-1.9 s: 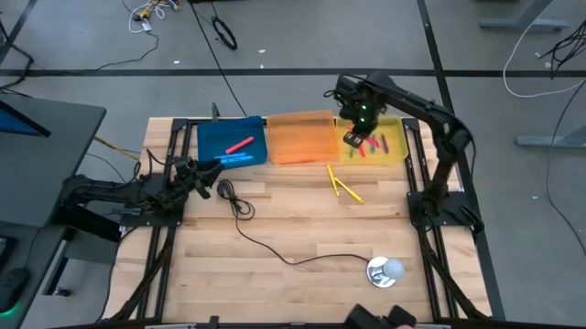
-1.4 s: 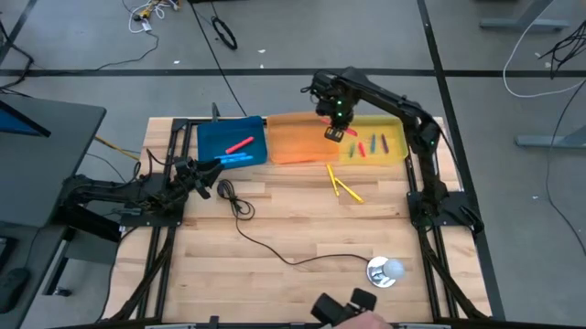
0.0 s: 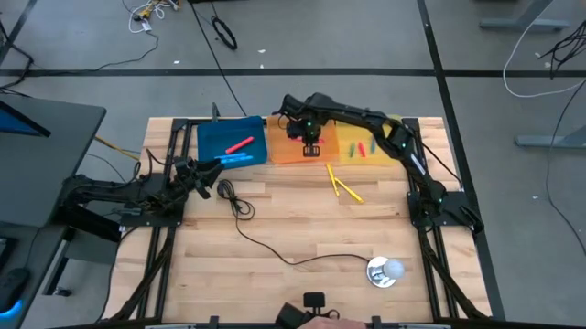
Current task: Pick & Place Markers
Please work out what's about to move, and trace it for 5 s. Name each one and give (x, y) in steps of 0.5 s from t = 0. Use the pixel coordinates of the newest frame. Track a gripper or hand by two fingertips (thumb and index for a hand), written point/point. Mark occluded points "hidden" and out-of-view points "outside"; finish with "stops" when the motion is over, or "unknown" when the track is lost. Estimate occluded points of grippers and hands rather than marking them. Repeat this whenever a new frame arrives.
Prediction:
pink marker: (307, 140) (307, 146) (307, 152) stops
robot's right gripper: (310, 141)/(310, 141) (308, 151)/(308, 150) (311, 157)/(312, 150) (312, 158)/(313, 151) (310, 144)/(313, 137) (313, 140)/(319, 135) (322, 149)/(329, 144) (341, 170)/(347, 165) (348, 181)/(354, 176) (349, 187)/(355, 182) (350, 193)/(356, 188)

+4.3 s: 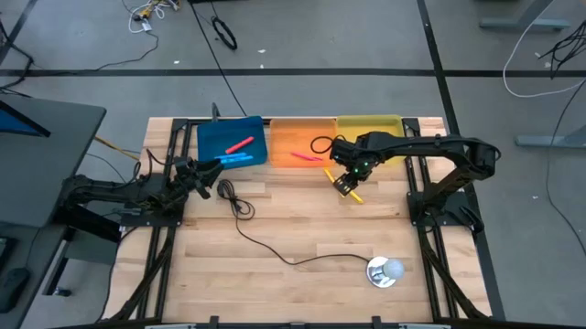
yellow marker: (349, 190) (349, 190) (349, 190) (349, 190) (349, 190) (360, 188) (356, 179) (348, 173) (334, 152) (320, 140) (315, 141)
robot's right gripper: (348, 185)/(354, 180) (349, 190)/(355, 185) (348, 195)/(354, 190) (349, 196)/(352, 192) (350, 194)/(350, 194) (364, 193)/(364, 193) (360, 183)/(360, 183) (355, 178)/(355, 178) (340, 156)/(340, 156) (323, 139)/(323, 139) (319, 141)/(319, 141)

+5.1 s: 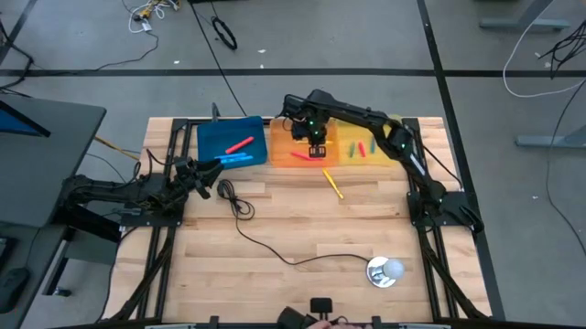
yellow marker: (314, 142) (309, 147) (307, 148) stops
hand on the right: (312, 327)/(324, 321) (299, 326)/(318, 315) (297, 325)/(316, 314) (298, 326)/(326, 311) (299, 326)/(330, 307) (308, 326)/(331, 311) outside outside outside outside outside
robot's right gripper: (318, 144)/(318, 143) (314, 150)/(314, 150) (311, 149)/(311, 149) (310, 152)/(310, 145) (307, 152)/(307, 142) (304, 142)/(306, 132) (301, 137)/(309, 130) (303, 145)/(312, 140) (308, 157)/(317, 152) (325, 181)/(334, 177) (327, 186)/(337, 181)

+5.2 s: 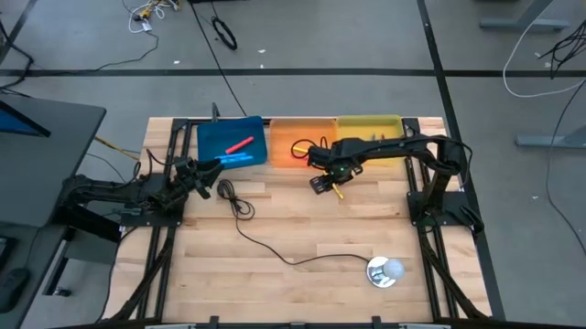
yellow marker: (333, 183) (333, 183) (333, 183) (333, 183) (334, 180) (336, 175) (333, 172) (325, 154) (313, 135) (310, 129) (310, 138)
hand on the right: outside outside outside outside outside outside outside outside (326, 327)/(342, 325) (314, 326)/(337, 315) (307, 325)/(331, 315)
robot's right gripper: (327, 187)/(337, 183) (330, 191)/(339, 187) (332, 192)/(340, 188) (337, 189)/(338, 188) (338, 188)/(338, 188) (344, 183)/(344, 183) (343, 178)/(343, 178) (333, 161)/(333, 161) (319, 140)/(319, 140) (318, 132)/(318, 132) (317, 141)/(317, 141)

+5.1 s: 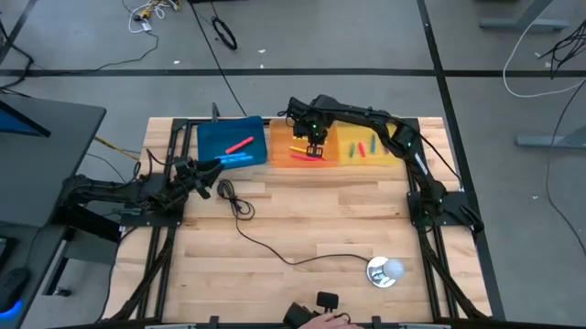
hand on the right: (306, 325)/(330, 314) (301, 325)/(326, 314) (308, 325)/(334, 313) (320, 326)/(345, 314) outside outside outside outside outside outside outside
robot's right gripper: (318, 142)/(318, 142) (319, 149)/(319, 148) (319, 151)/(320, 146) (312, 137)/(315, 131) (298, 123)/(303, 117) (320, 117)/(330, 108) (341, 116)/(355, 107) (363, 133)/(376, 124) (374, 134)/(387, 127) (379, 141)/(392, 135) (381, 140)/(393, 132)

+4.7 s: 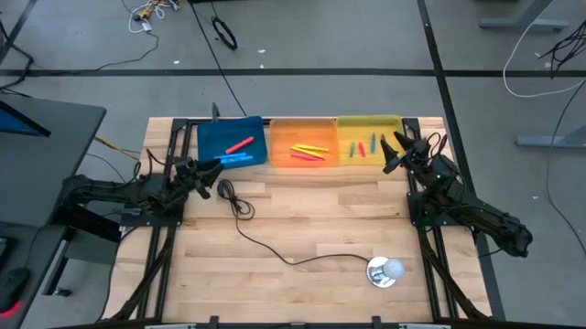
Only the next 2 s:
hand on the left: outside outside outside (1, 265)/(10, 261) (5, 266)/(22, 266)

